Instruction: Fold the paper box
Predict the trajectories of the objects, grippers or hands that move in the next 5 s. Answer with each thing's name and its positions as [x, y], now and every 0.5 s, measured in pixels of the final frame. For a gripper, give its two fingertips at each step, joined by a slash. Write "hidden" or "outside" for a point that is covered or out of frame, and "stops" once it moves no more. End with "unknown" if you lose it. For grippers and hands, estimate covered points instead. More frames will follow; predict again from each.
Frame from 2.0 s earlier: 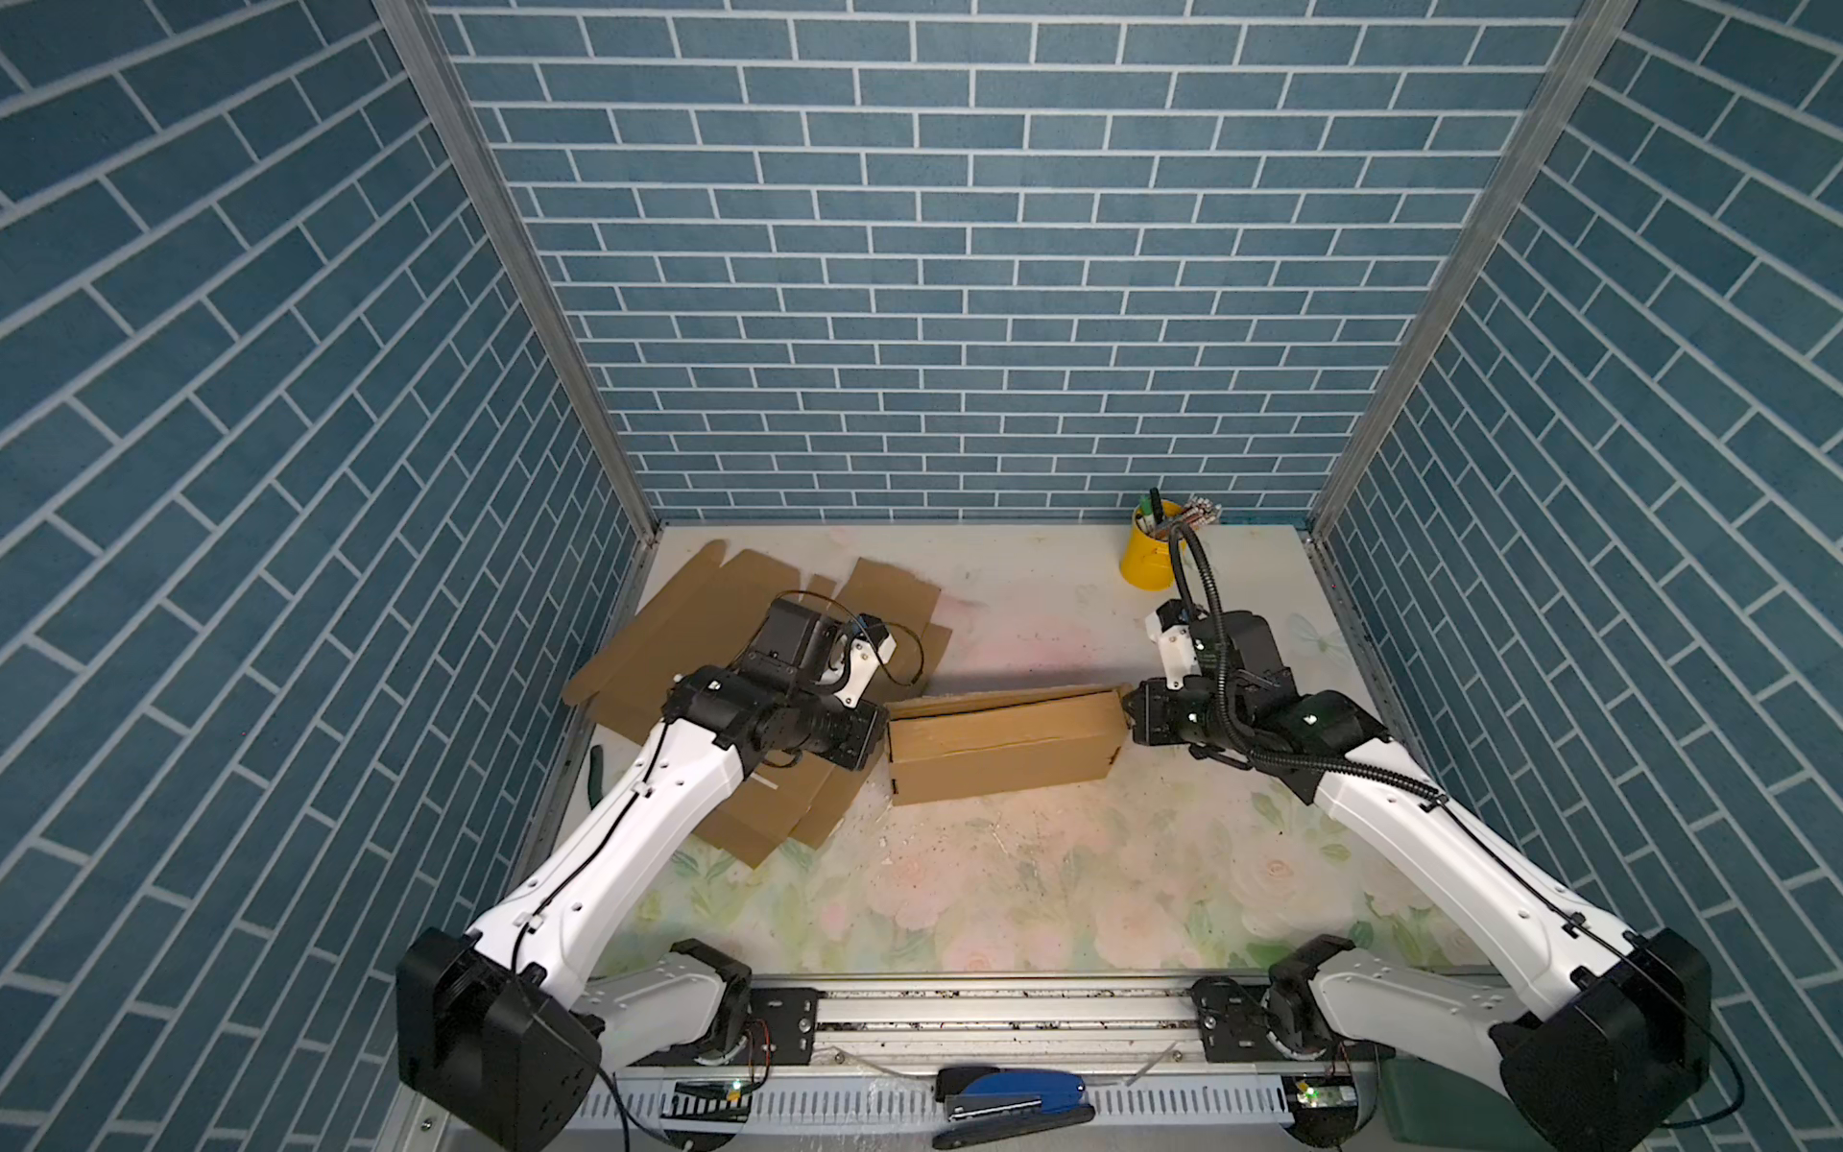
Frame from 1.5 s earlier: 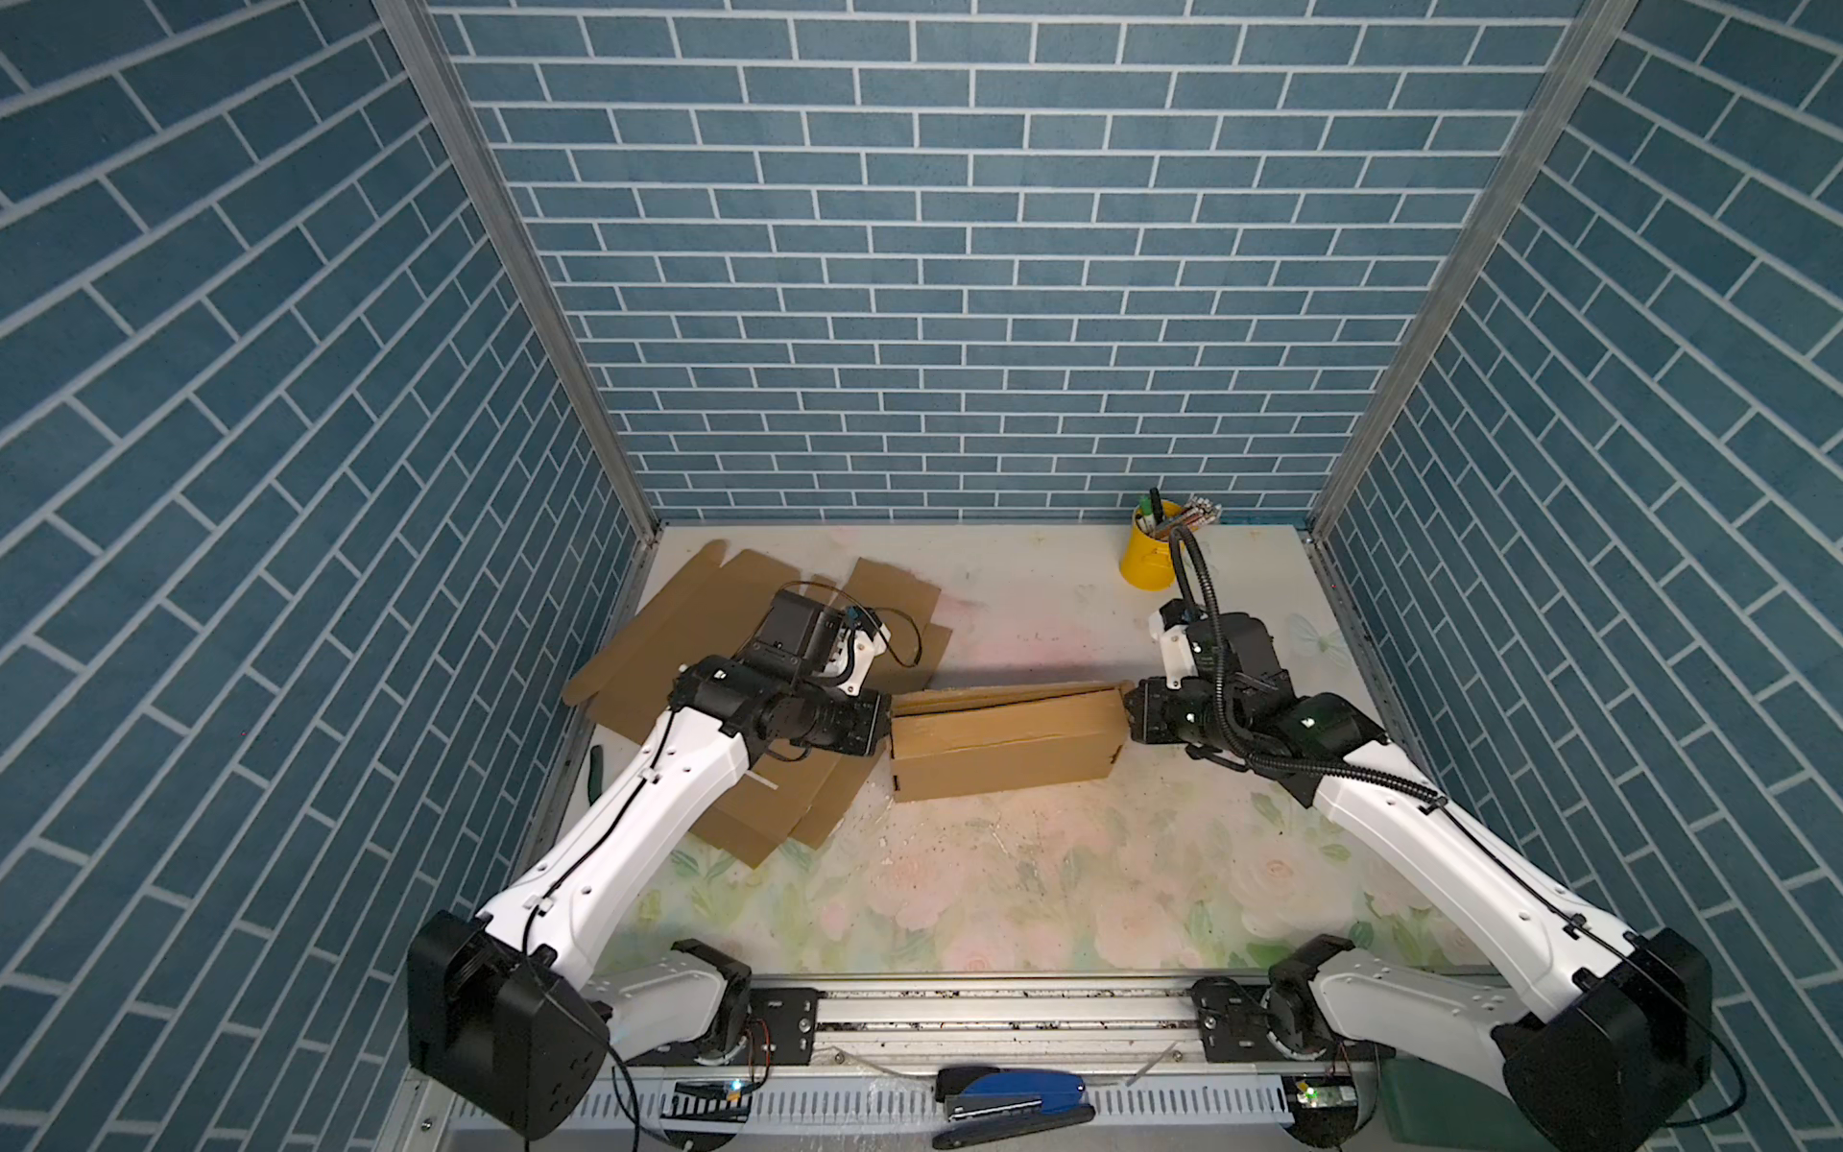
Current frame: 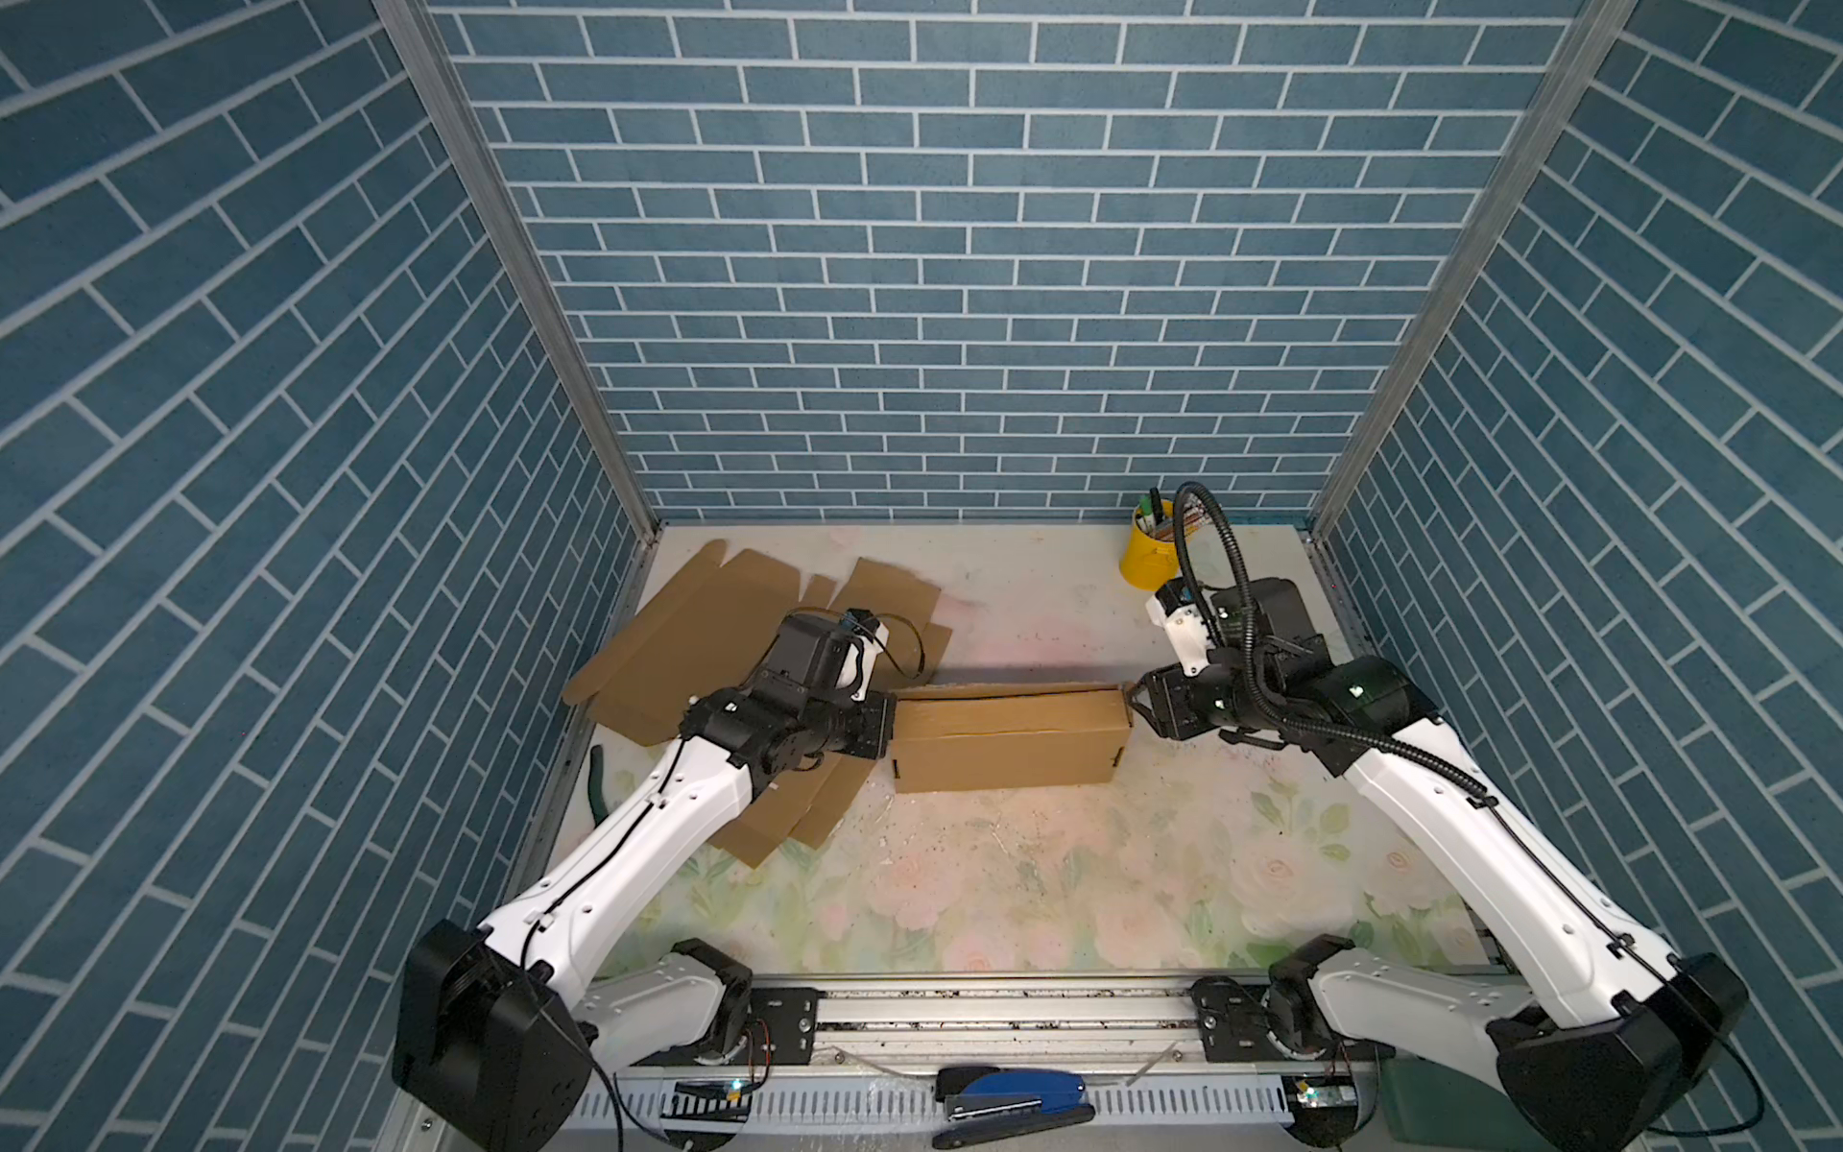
robot's left gripper: [891, 719]/[892, 719] [891, 716]/[892, 716] [891, 713]/[892, 714] [892, 714]/[892, 714] [892, 713]/[893, 713] [892, 713]/[893, 714] [895, 716]/[897, 716] [890, 726]/[902, 729] [860, 681]/[889, 681] [880, 689]/[906, 685] [882, 696]/[907, 692]
robot's right gripper: [1129, 698]/[1163, 686] [1043, 747]/[1059, 696] [1018, 736]/[1026, 685] [1008, 727]/[1015, 674] [1003, 706]/[1010, 645] [995, 714]/[999, 663] [999, 723]/[1004, 675] stops

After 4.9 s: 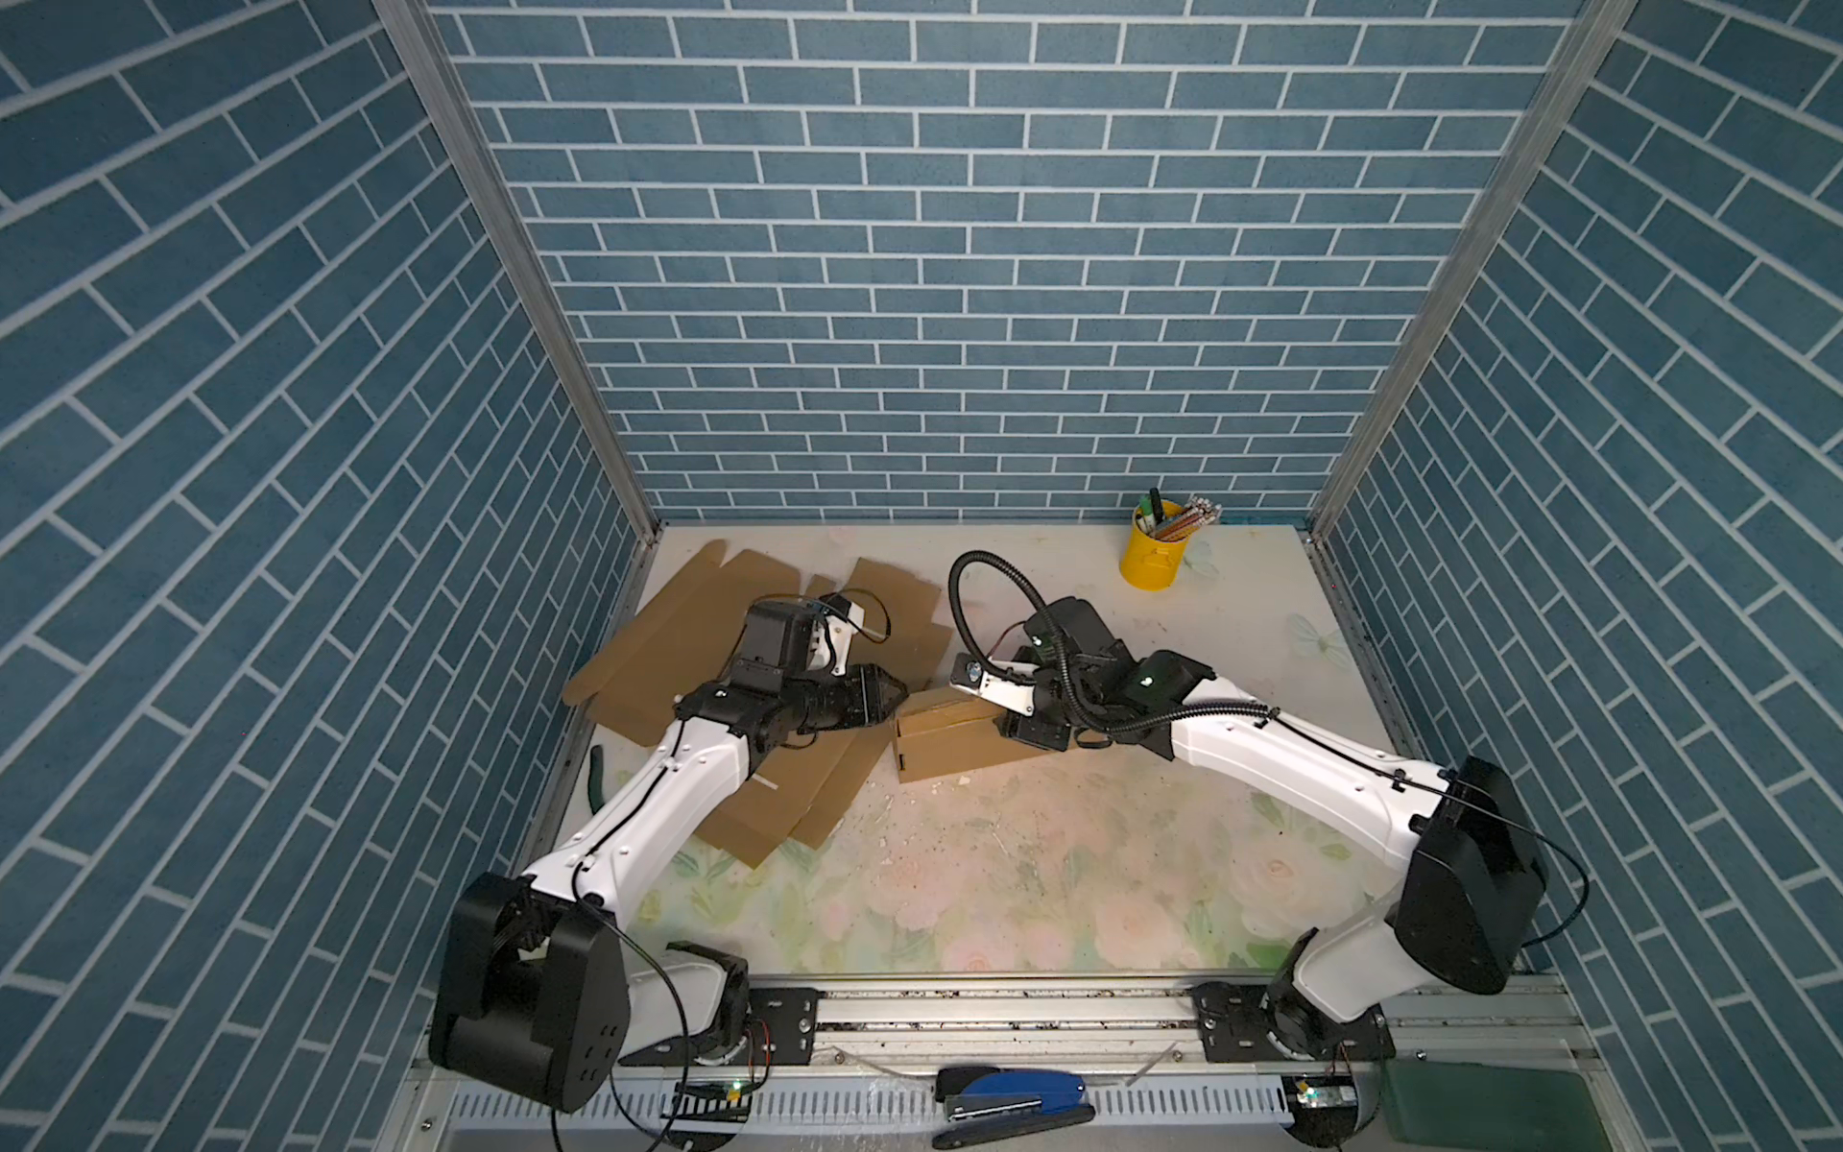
closed brown cardboard box: [1002, 720] [1002, 717] [1003, 712] [1005, 708] [1005, 708] [1008, 708] [1016, 784] [1025, 816] [1082, 761] [1163, 725] [1245, 710]
robot's left gripper: [883, 696]/[907, 693] [880, 683]/[914, 679] [883, 701]/[912, 697] [887, 696]/[914, 693] [889, 696]/[914, 693] [896, 701]/[913, 699] [874, 748]/[907, 743] [882, 834]/[923, 833] [968, 775]/[1002, 769] [1035, 728]/[1068, 721] [1136, 706]/[1171, 701]
robot's right gripper: [999, 719]/[1010, 674] [997, 710]/[1008, 669] [997, 709]/[1012, 664] [1103, 638]/[1138, 627] [1109, 675]/[1134, 675] [1110, 683]/[1127, 684] [1122, 752]/[1157, 756] [1104, 788]/[1144, 794] [1139, 721]/[1178, 735] [1226, 653]/[1283, 672] [1251, 638]/[1301, 655]

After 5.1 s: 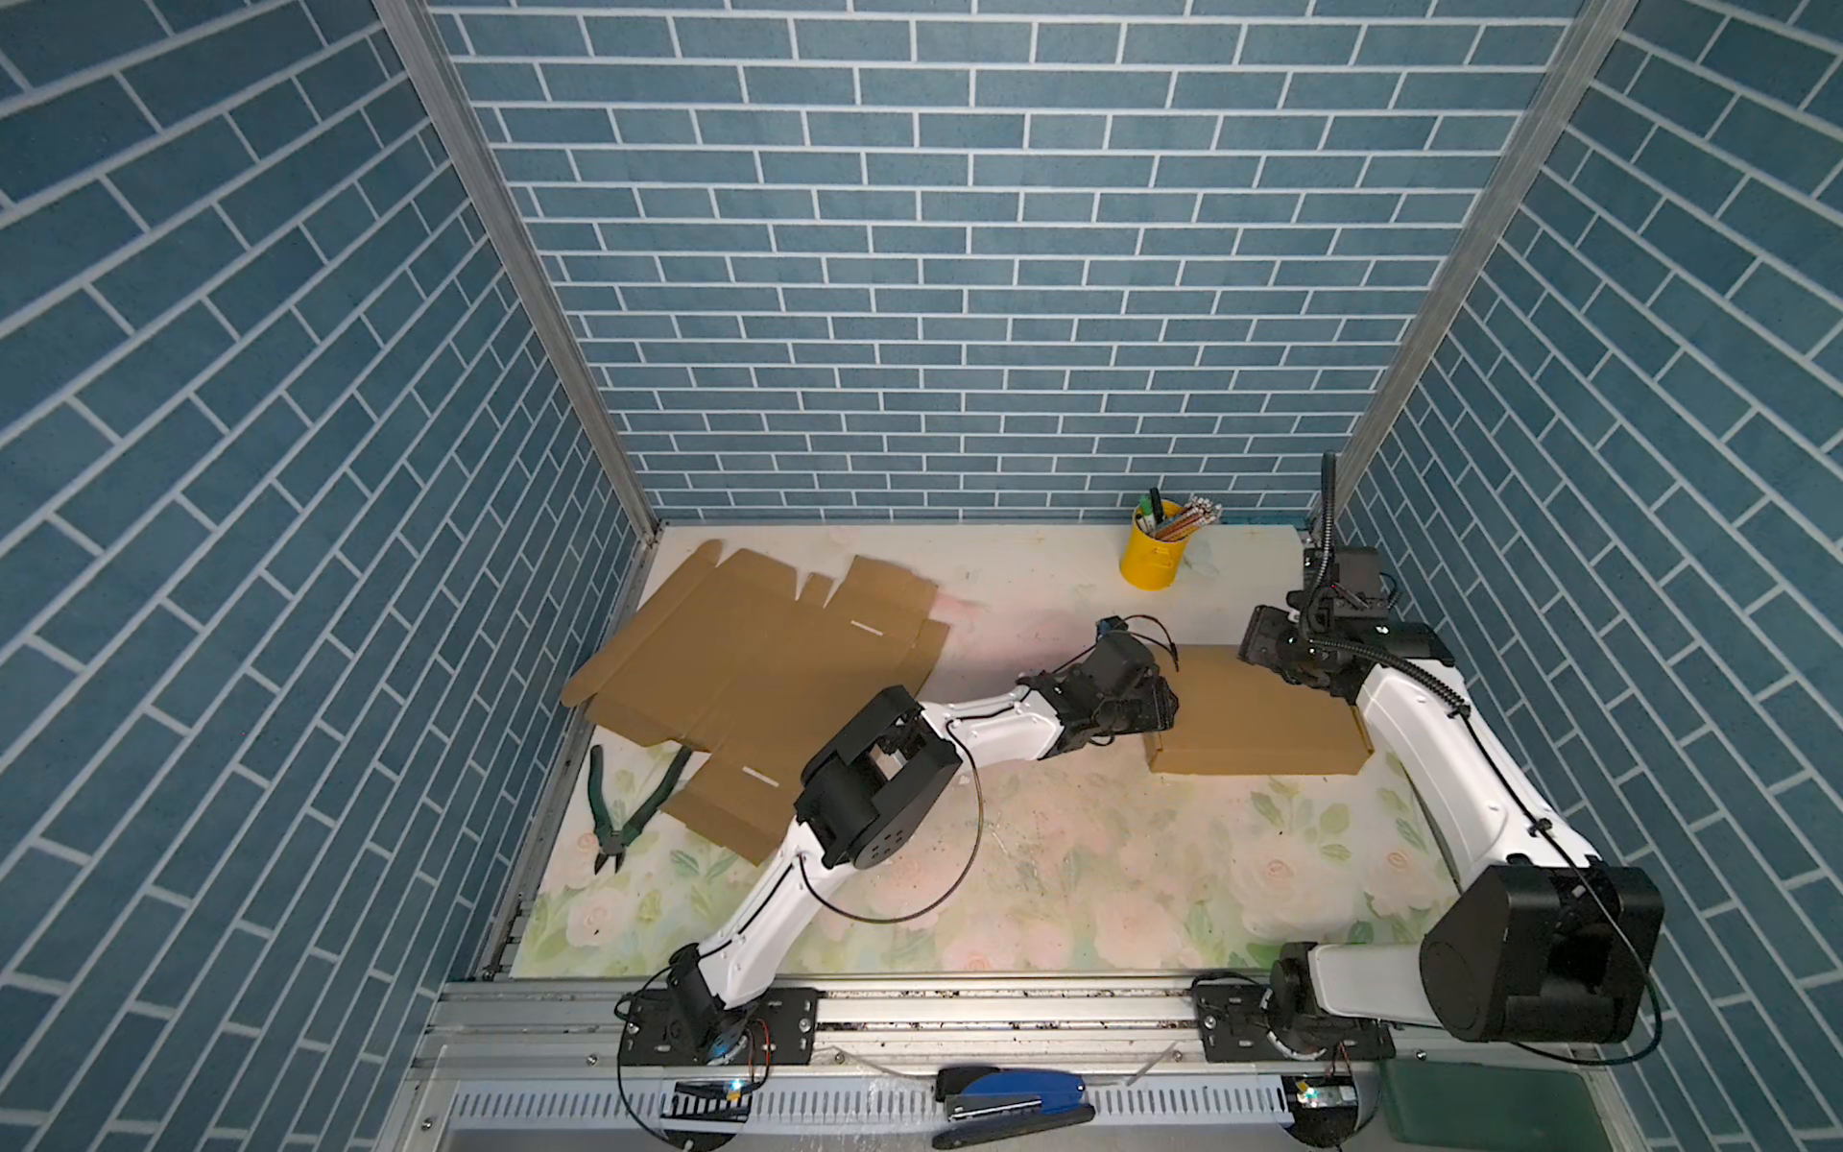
brown die-cut cardboard box blank: [769, 685] [769, 685] [769, 685] [769, 685] [767, 684] [809, 684] [912, 715] [996, 789] stops
green-handled pliers: [628, 806] [628, 806] [628, 806] [628, 806] [628, 806] [635, 824] [649, 850] stops
robot's left gripper: [1136, 703]/[1174, 699] [894, 648]/[960, 646] [778, 687]/[828, 670] [789, 714]/[815, 702] [798, 726]/[814, 716] [798, 691]/[822, 679] [849, 645]/[880, 644] [897, 774]/[920, 774] [890, 796]/[911, 794] [885, 796]/[905, 794] [853, 809]/[875, 807]
robot's right gripper: [1246, 638]/[1294, 655] [1099, 647]/[1136, 657] [947, 698]/[976, 711] [906, 683]/[930, 702] [887, 679]/[902, 693] [910, 682]/[910, 683] [1077, 681]/[1079, 681] [1107, 693]/[1110, 693] [1109, 705]/[1130, 705] [1113, 731]/[1147, 735] [1129, 746]/[1172, 749]

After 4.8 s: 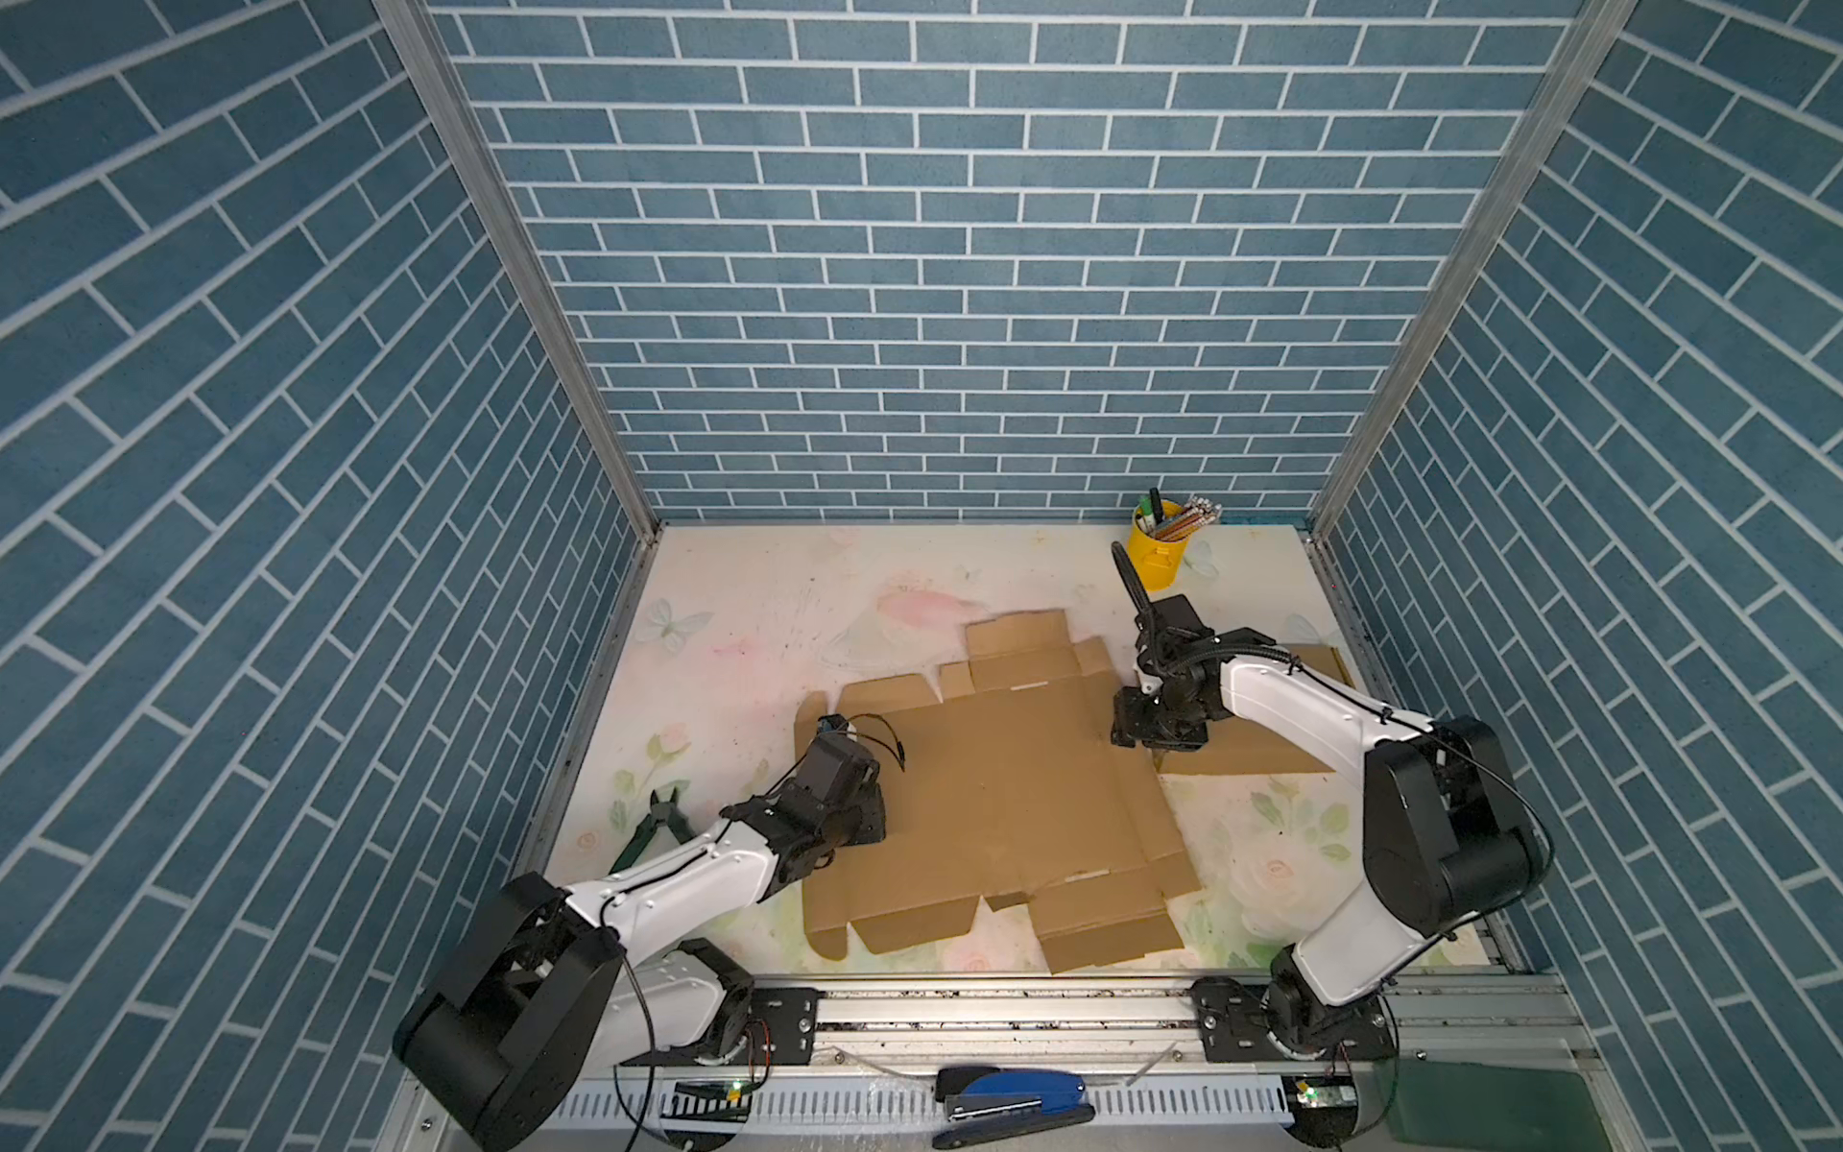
brown die-cut cardboard box blank: [996, 804] [993, 802] [991, 801] [991, 801] [986, 801] [985, 801] [1005, 773] [1007, 751] [1001, 795] [995, 800] [990, 809]
robot's left gripper: [858, 806]/[880, 804] [854, 808]/[875, 805] [851, 805]/[873, 802] [851, 805]/[873, 802] [851, 804]/[872, 801] [851, 802]/[873, 800] [850, 785]/[879, 783] [811, 631]/[854, 624] [862, 624]/[896, 615] [890, 630]/[918, 623] [904, 641]/[927, 633]
robot's right gripper: [1116, 739]/[1154, 742] [1113, 746]/[1154, 752] [1109, 753]/[1146, 761] [1110, 769]/[1158, 778] [1084, 756]/[1117, 768] [1105, 769]/[1122, 770] [1129, 739]/[1130, 738] [1080, 638]/[1081, 637] [1026, 645]/[1027, 643] stops

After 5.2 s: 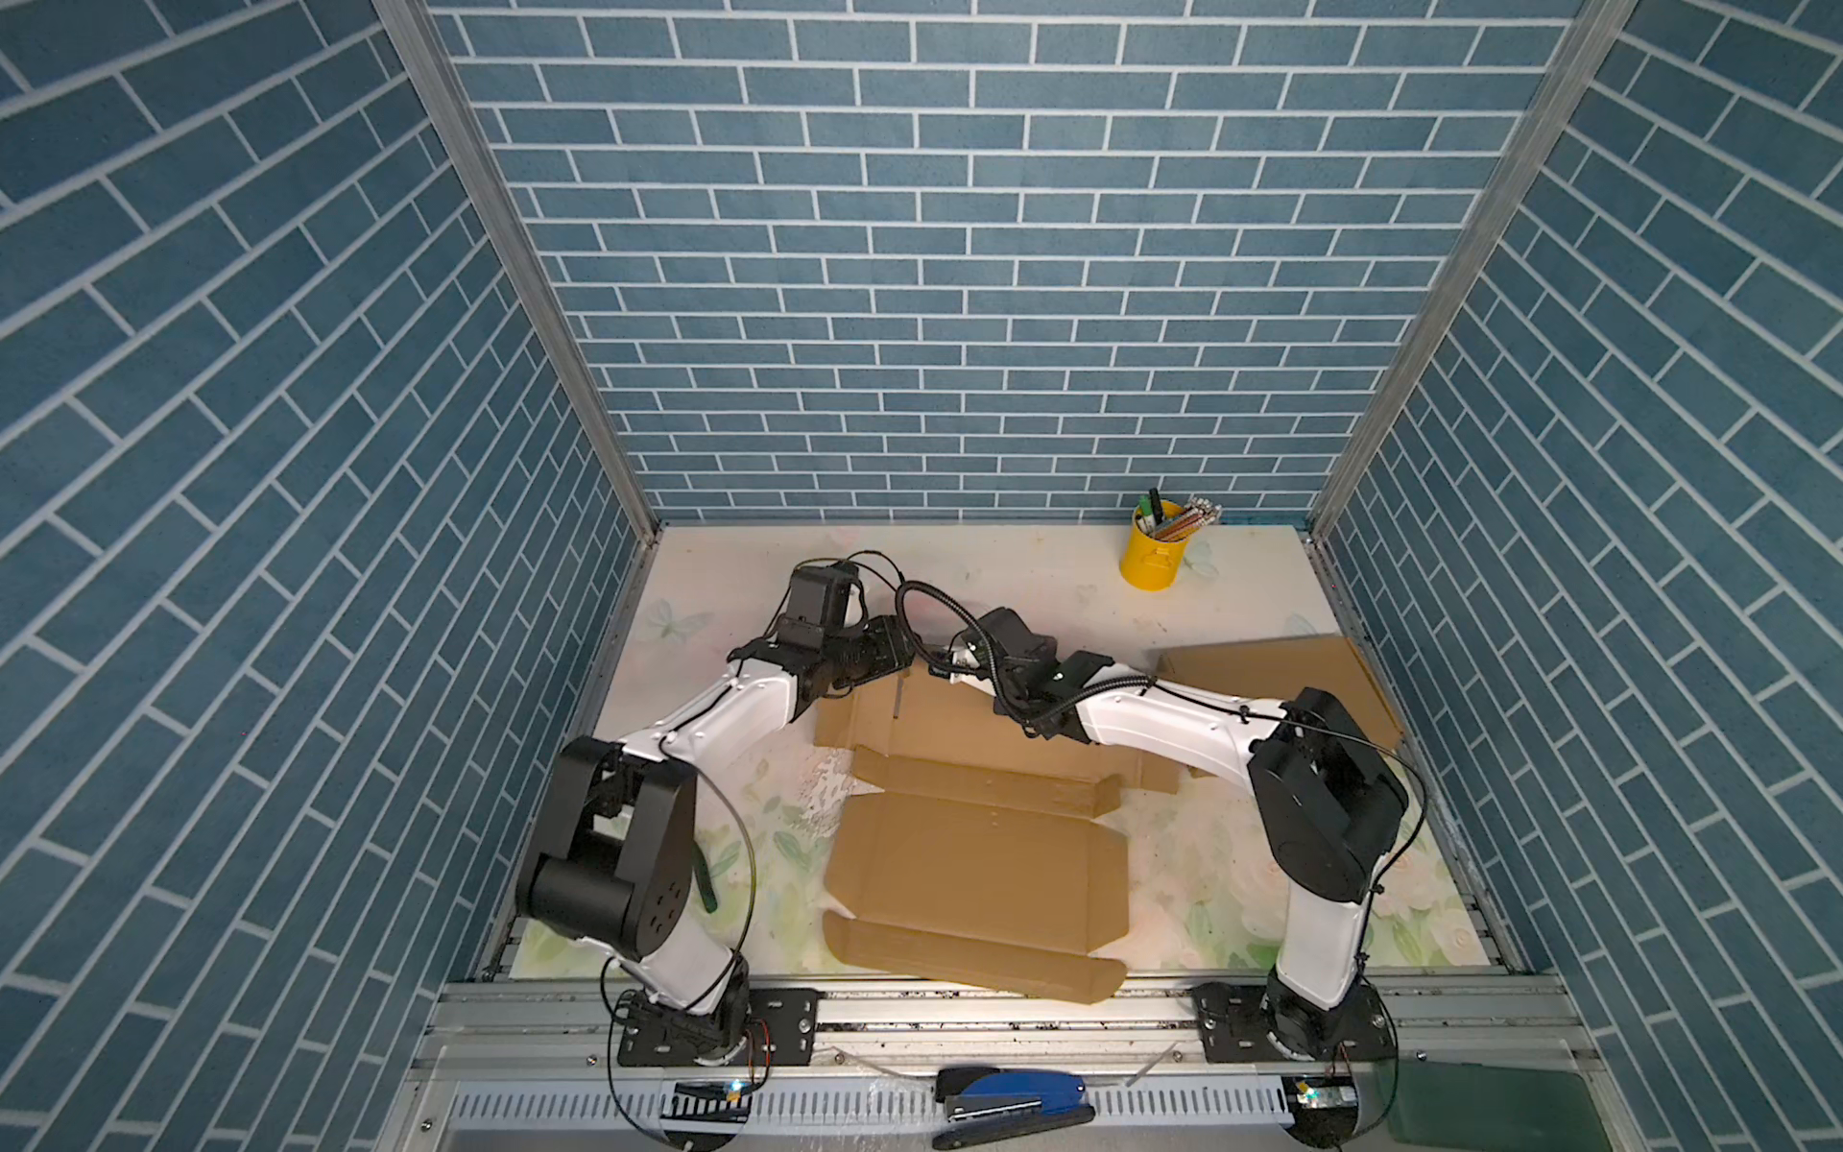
brown die-cut cardboard box blank: [988, 812] [988, 812] [990, 812] [992, 815] [997, 814] [1007, 799] [1014, 787] stops
robot's left gripper: [891, 650]/[918, 639] [829, 741]/[864, 728] [864, 789]/[899, 781] [879, 771]/[915, 767] [752, 675]/[788, 657] [788, 684]/[826, 669] [815, 689]/[854, 687] [822, 718]/[863, 723] [813, 744]/[859, 754] [836, 723]/[880, 734] [783, 744]/[828, 740]

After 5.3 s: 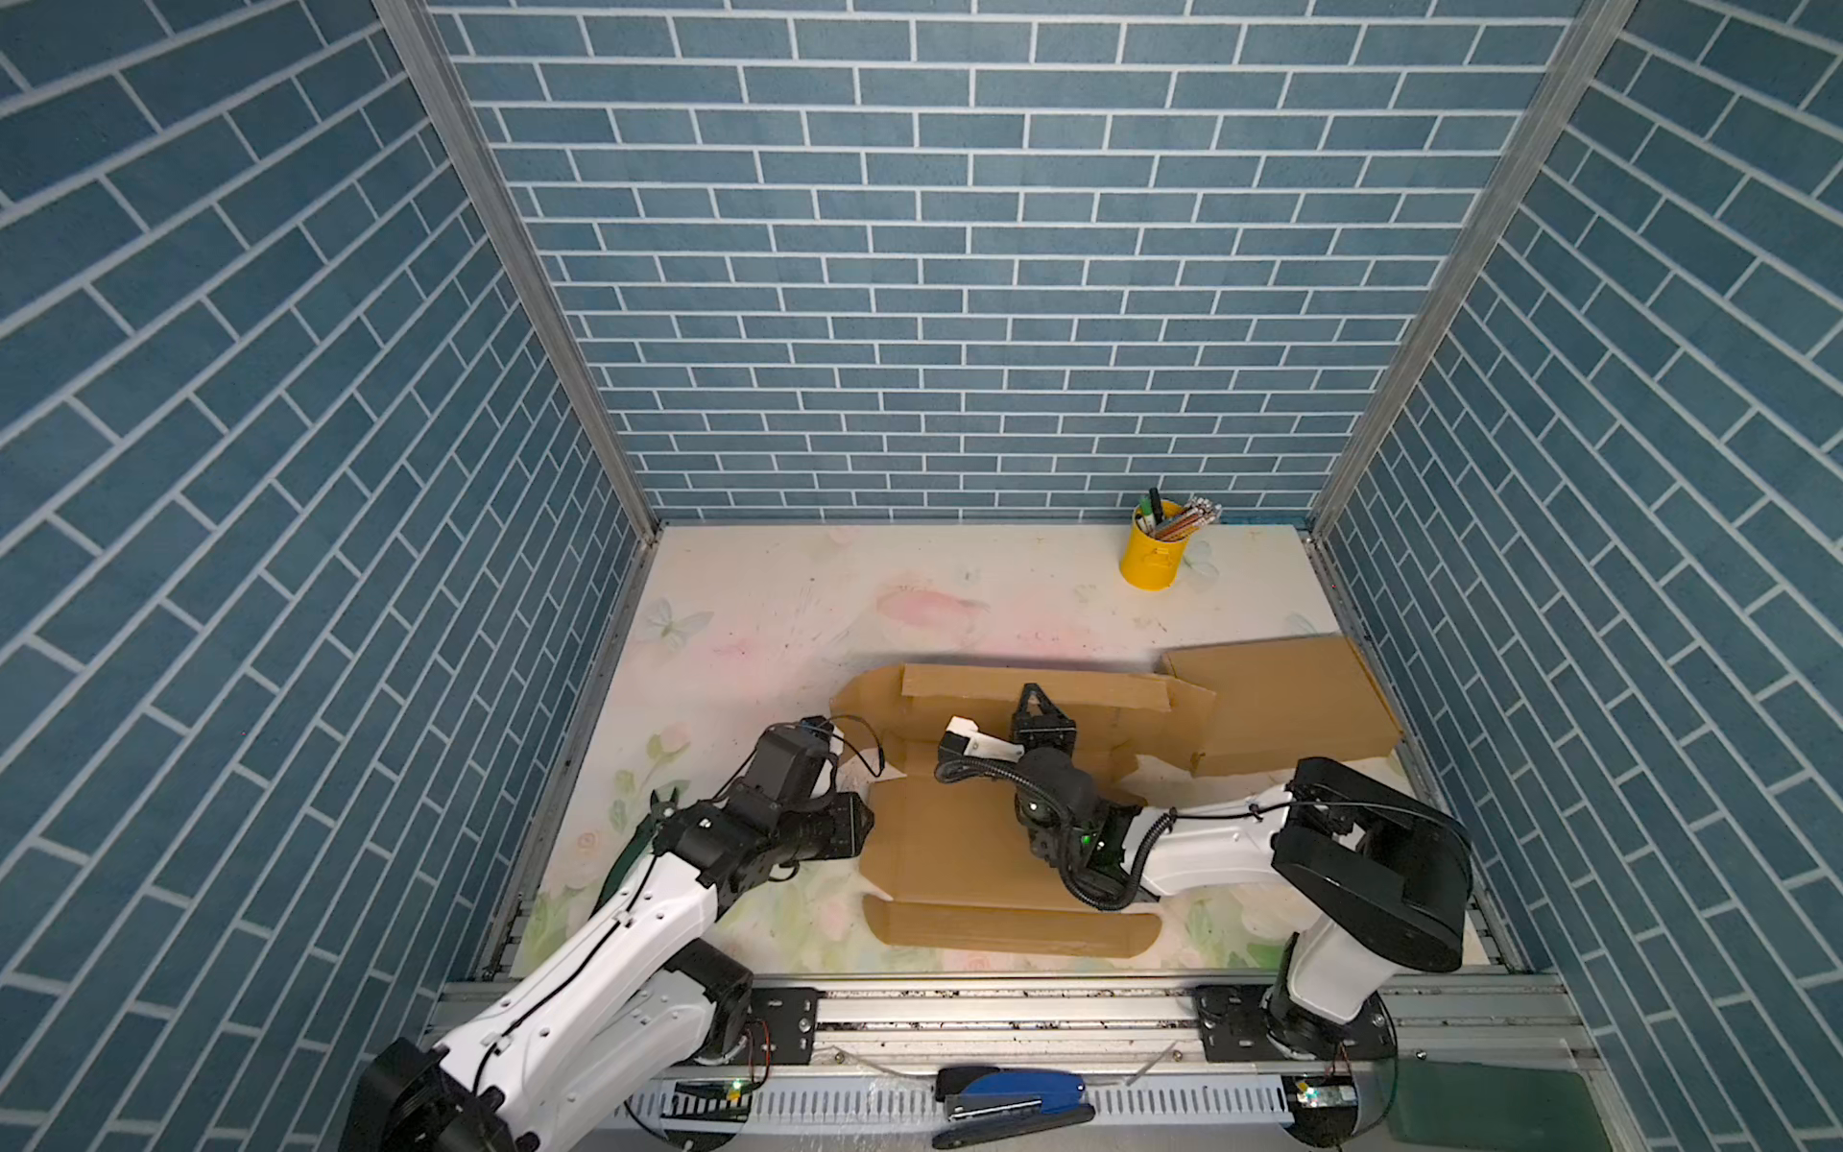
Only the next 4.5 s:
robot's left gripper: [849, 821]/[872, 819] [878, 815]/[884, 814] [866, 826]/[879, 825] [781, 725]/[806, 718] [830, 704]/[867, 706] [863, 736]/[901, 742] [880, 733]/[922, 746] [885, 707]/[917, 719] [898, 709]/[911, 713] [895, 708]/[898, 709]

